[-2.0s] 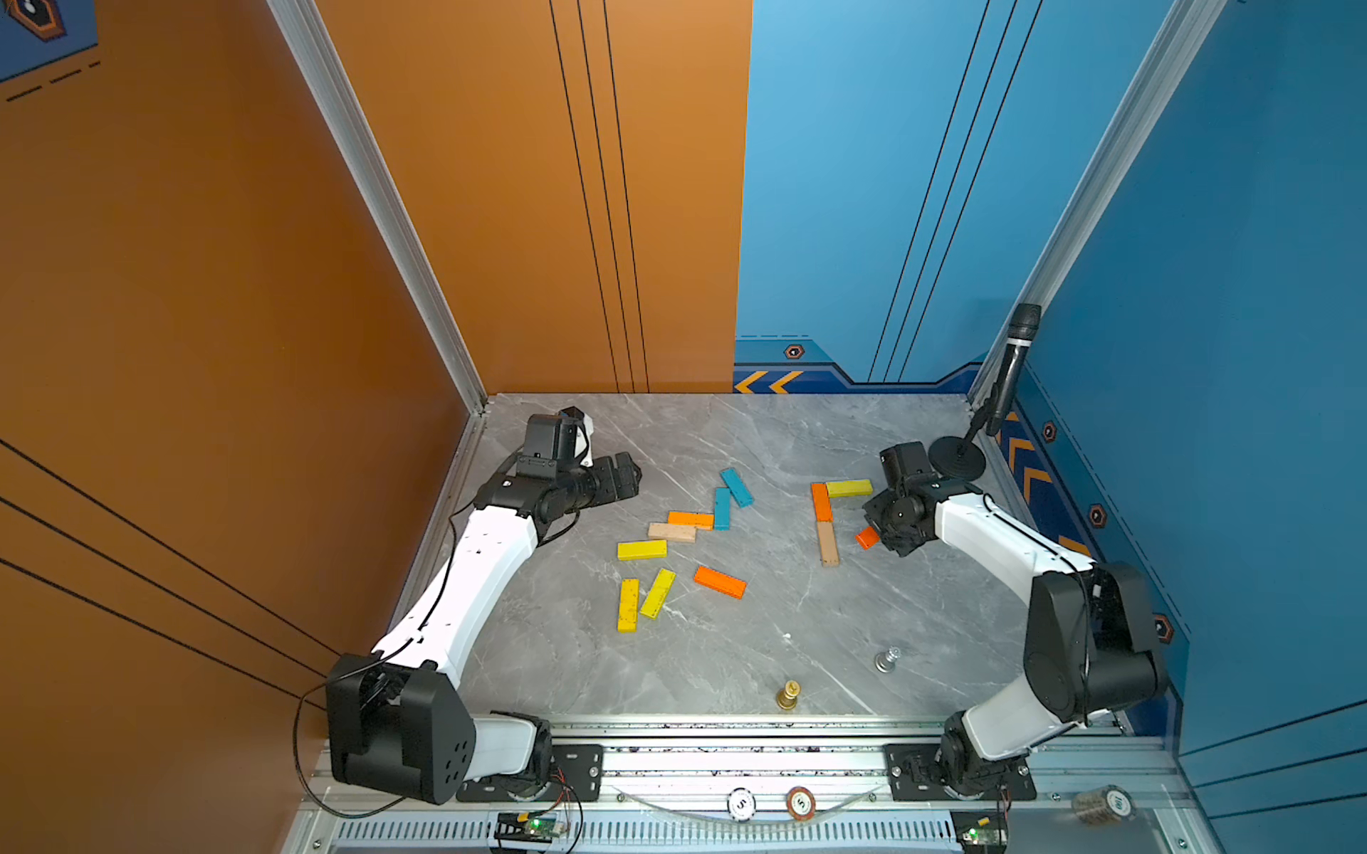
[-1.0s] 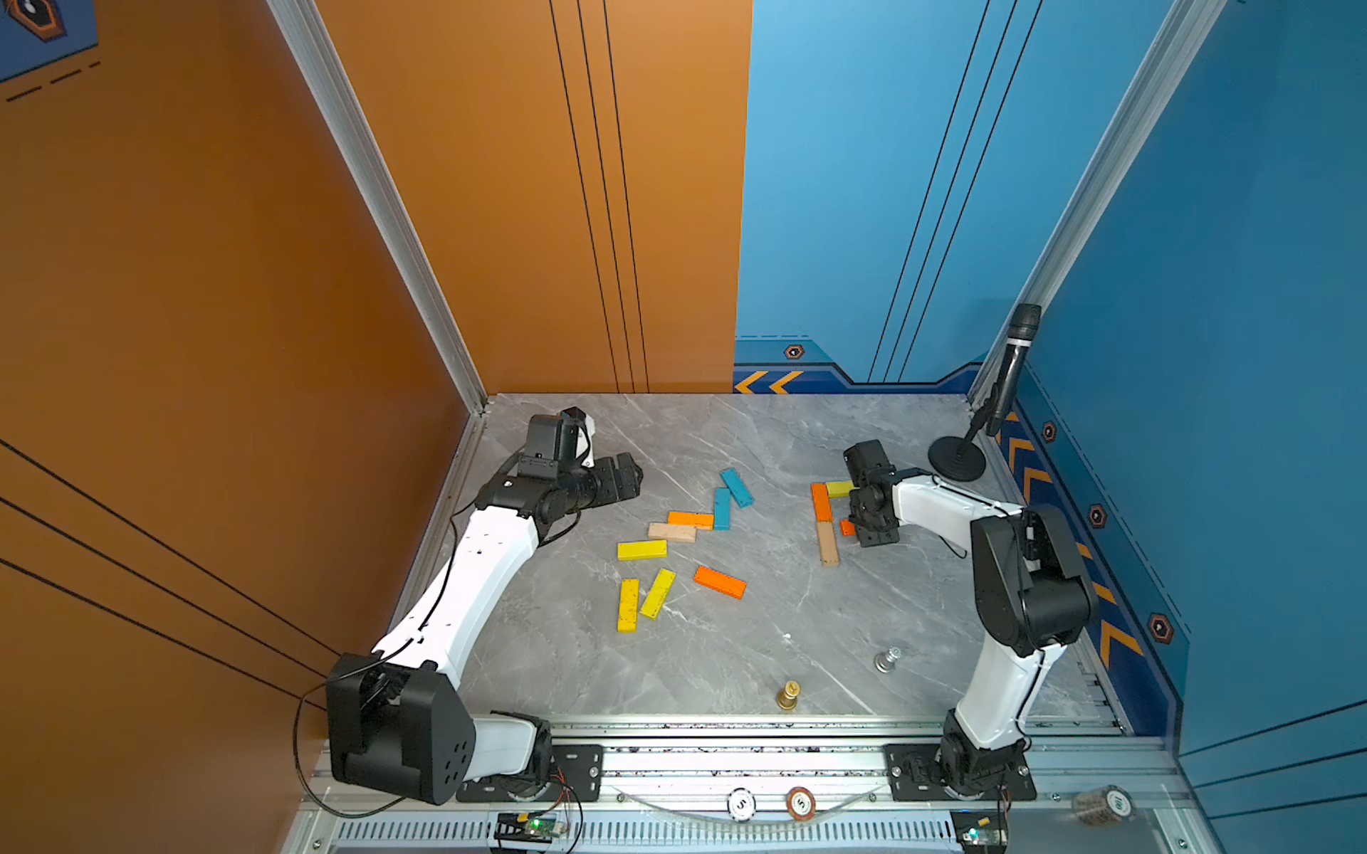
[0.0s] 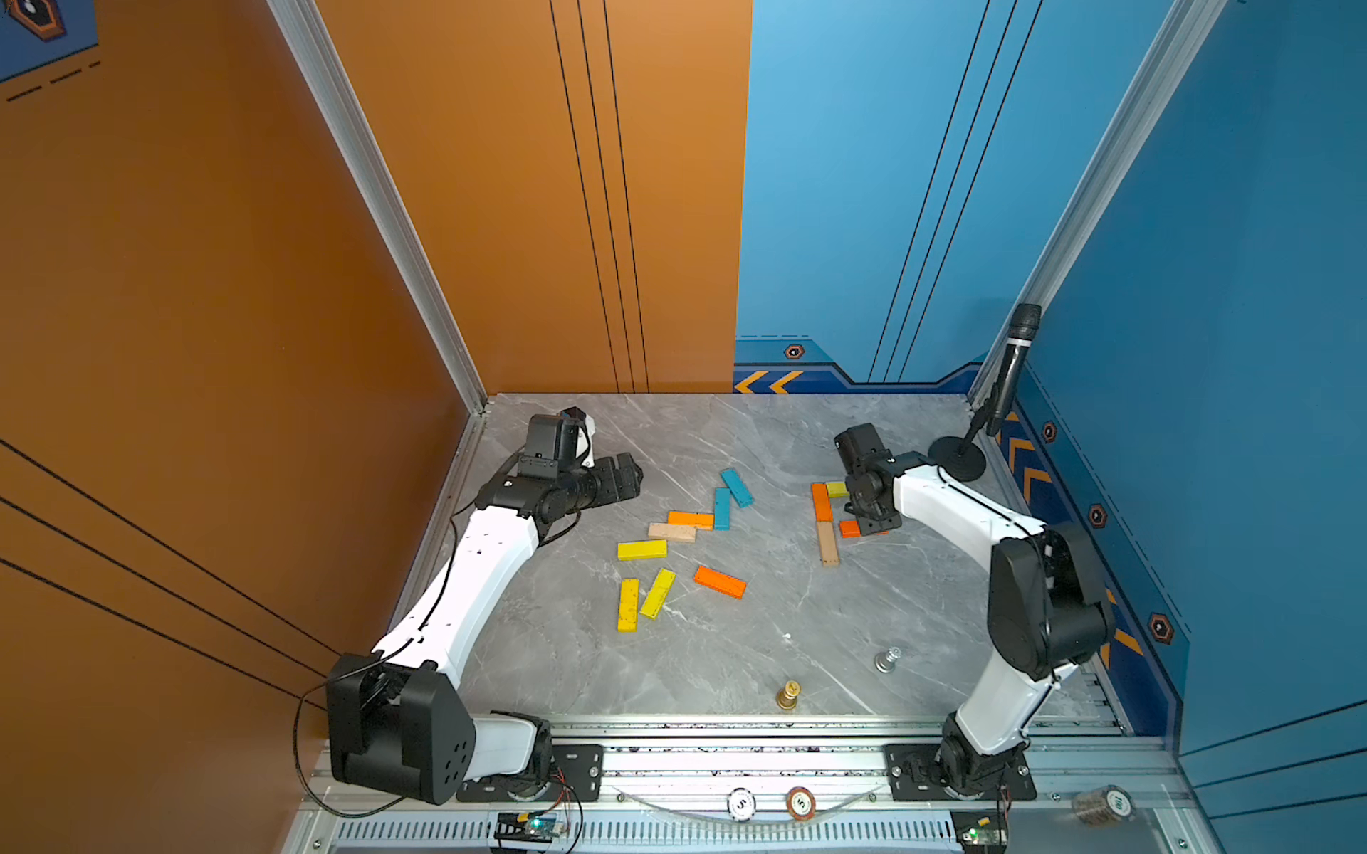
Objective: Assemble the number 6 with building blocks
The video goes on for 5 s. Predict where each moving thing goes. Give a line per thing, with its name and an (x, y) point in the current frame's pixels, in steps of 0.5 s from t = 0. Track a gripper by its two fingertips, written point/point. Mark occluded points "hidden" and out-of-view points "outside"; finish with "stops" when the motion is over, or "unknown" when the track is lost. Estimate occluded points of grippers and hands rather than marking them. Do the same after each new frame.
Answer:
robot's left gripper: (594, 486)/(641, 474) (600, 491)/(647, 479) (617, 505)/(664, 497) stops
robot's right gripper: (866, 496)/(874, 524) (894, 502)/(925, 521) (865, 521)/(900, 534) (853, 519)/(892, 533) (848, 519)/(884, 534) (848, 516)/(883, 529) (851, 522)/(888, 532) (848, 526)/(886, 532) (842, 530)/(878, 535) (836, 534)/(871, 542) (870, 526)/(895, 535)

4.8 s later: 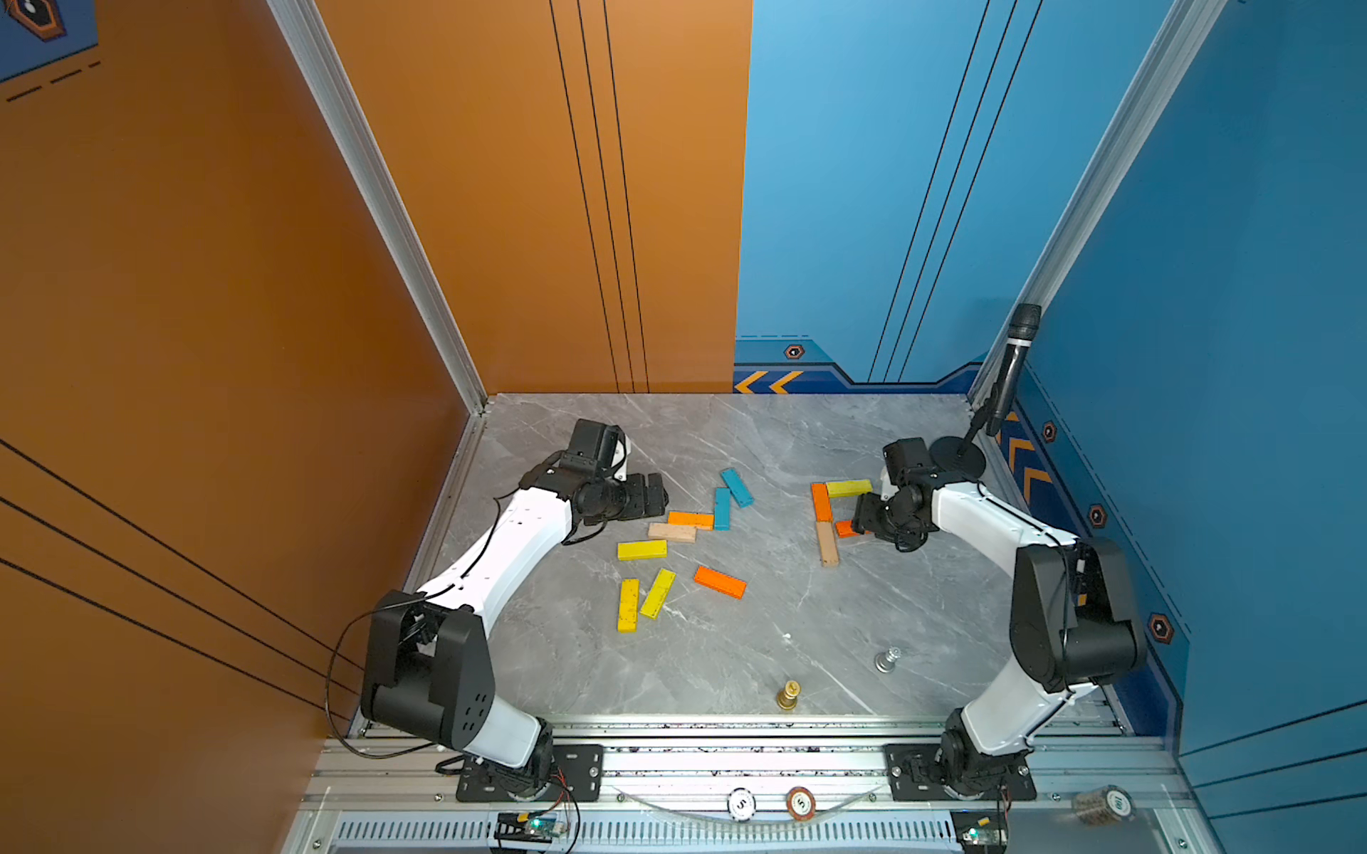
robot's right gripper: (853, 525)/(884, 536) (877, 522)/(903, 530) (870, 511)/(890, 520) (870, 507)/(886, 514) (864, 508)/(880, 515) (864, 510)/(881, 518) (867, 517)/(886, 525) (865, 517)/(884, 525) (872, 518)/(897, 528) (876, 541)/(904, 553) (874, 547)/(898, 556)

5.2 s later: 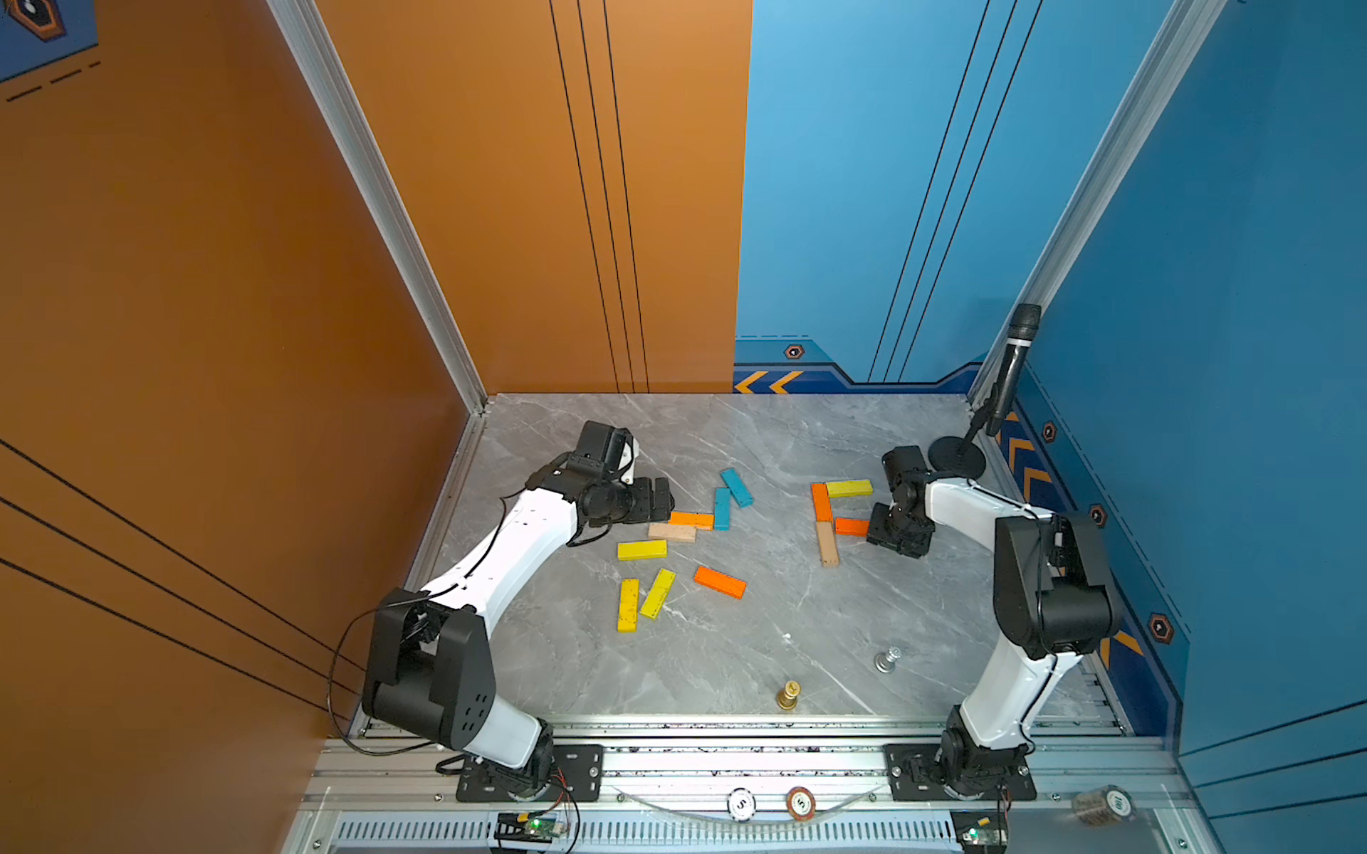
robot's left gripper: (625, 510)/(673, 505) (625, 510)/(673, 504) (625, 510)/(673, 505) (625, 510)/(674, 505) (628, 513)/(676, 508) (629, 513)/(677, 508) (630, 513)/(678, 509) (630, 513)/(678, 509) (604, 502)/(654, 494) stops
robot's right gripper: (874, 541)/(897, 550) (872, 537)/(896, 545) (901, 513)/(926, 524) (899, 504)/(929, 510) (894, 513)/(927, 516) (882, 524)/(918, 525) (884, 521)/(921, 522) (859, 490)/(898, 493) (755, 495)/(785, 491) (732, 496)/(755, 491) (741, 493)/(753, 490)

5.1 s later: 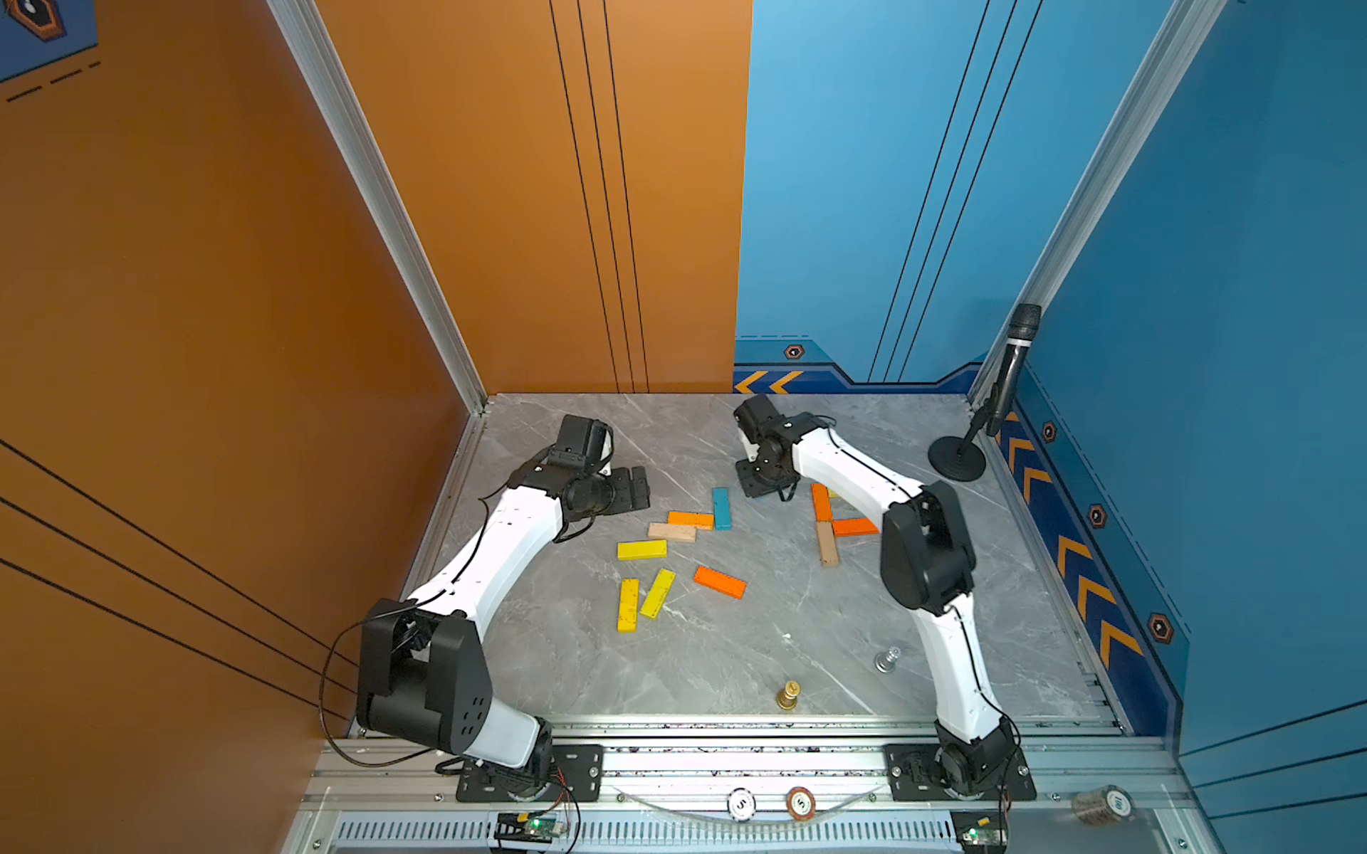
robot's right gripper: (752, 487)/(764, 484) (865, 536)/(880, 536) (881, 578)/(896, 580) (874, 584)/(893, 586) (868, 571)/(890, 573) (876, 568)/(891, 568) (880, 566)/(892, 566) (870, 561)/(889, 560) (876, 552)/(901, 552) (874, 560)/(894, 561) (874, 556)/(888, 557)

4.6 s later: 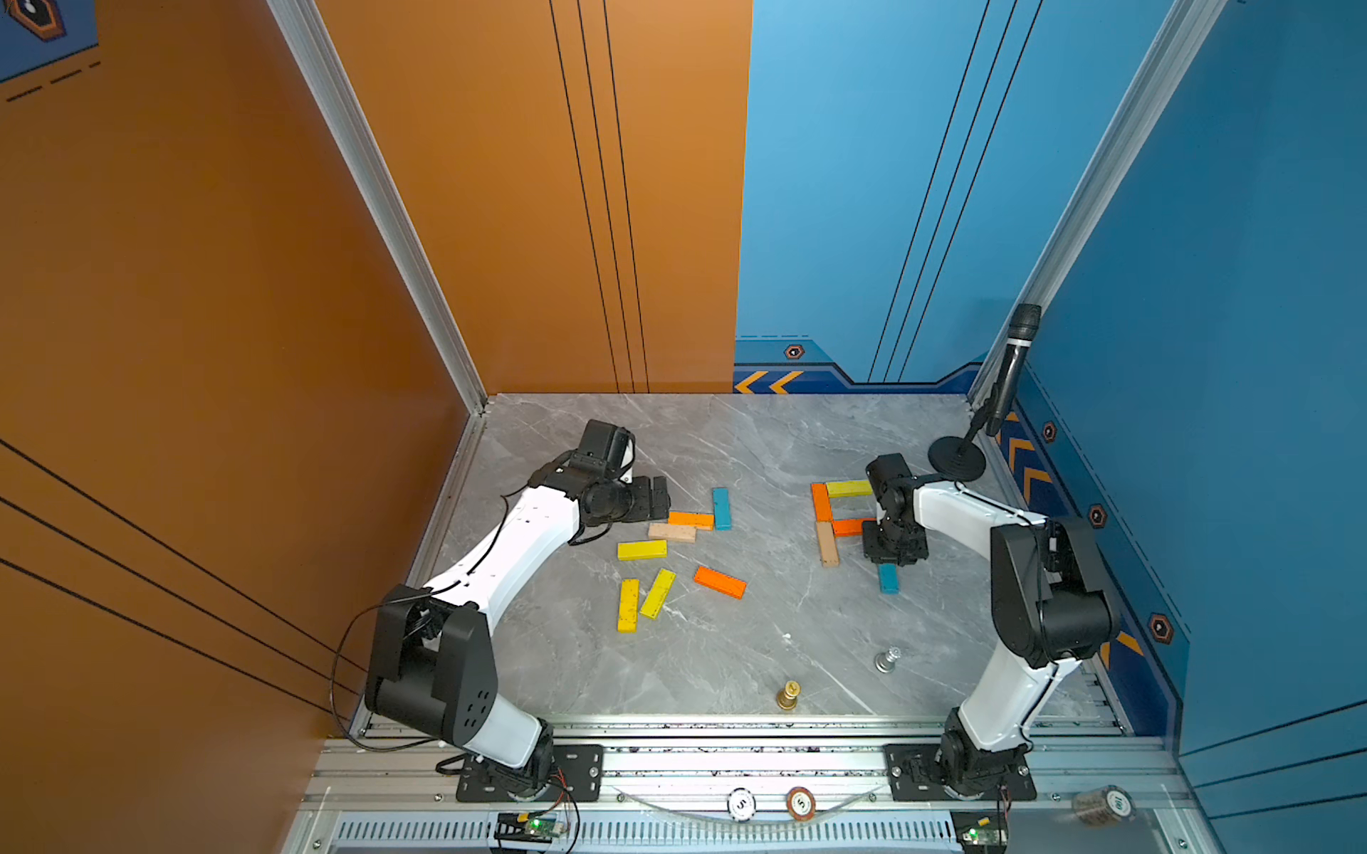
teal block: (722, 508) (722, 508) (722, 508) (722, 508) (722, 508) (722, 508) hidden (724, 510) (747, 506) (780, 525) (808, 582)
robot's left gripper: (620, 509)/(669, 503) (620, 510)/(669, 505) (620, 510)/(669, 505) (620, 510)/(669, 505) (620, 510)/(669, 505) (622, 511)/(672, 508) (589, 508)/(640, 499) (581, 503)/(632, 491) (582, 503)/(633, 492) (591, 503)/(641, 492) (600, 503)/(650, 492)
robot's right gripper: (877, 560)/(891, 561) (873, 555)/(887, 555) (870, 553)/(883, 553) (868, 551)/(881, 551) (861, 550)/(881, 550) (829, 515)/(858, 516) (722, 520)/(753, 518) (706, 506)/(730, 506) (725, 496)/(735, 496) (788, 521)/(800, 520) (804, 586)/(815, 582)

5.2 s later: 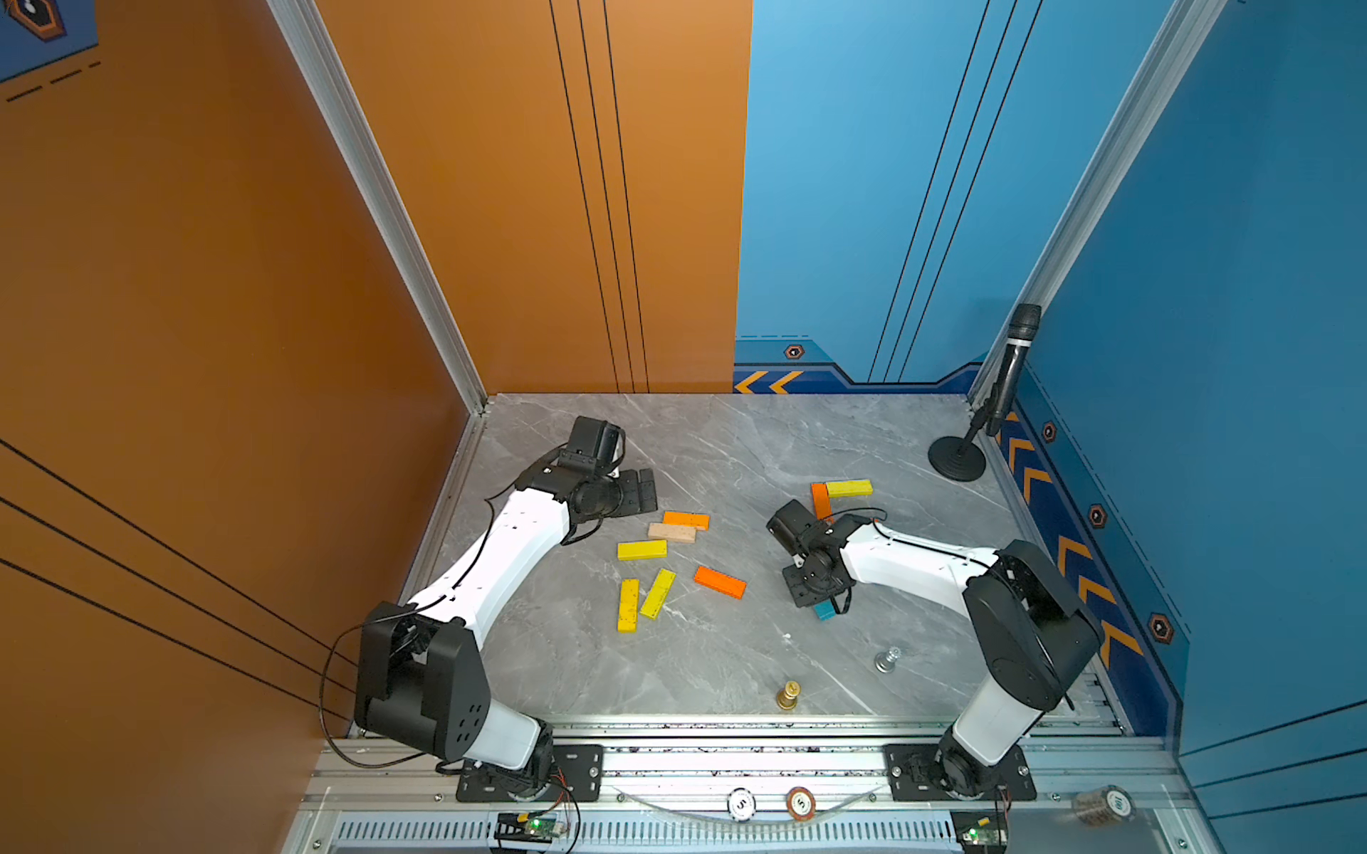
robot's left gripper: (603, 503)/(654, 494) (625, 512)/(676, 509) (626, 515)/(677, 512) (631, 522)/(681, 522) (667, 527)/(716, 535) (674, 533)/(721, 544) stops
robot's right gripper: (806, 592)/(818, 588) (802, 596)/(828, 588) (794, 625)/(818, 622) (804, 622)/(826, 623) (836, 581)/(860, 587) (854, 548)/(883, 553) (863, 549)/(889, 551) (867, 556)/(888, 556) (869, 557)/(884, 557) (871, 554)/(885, 555) (863, 546)/(889, 547)

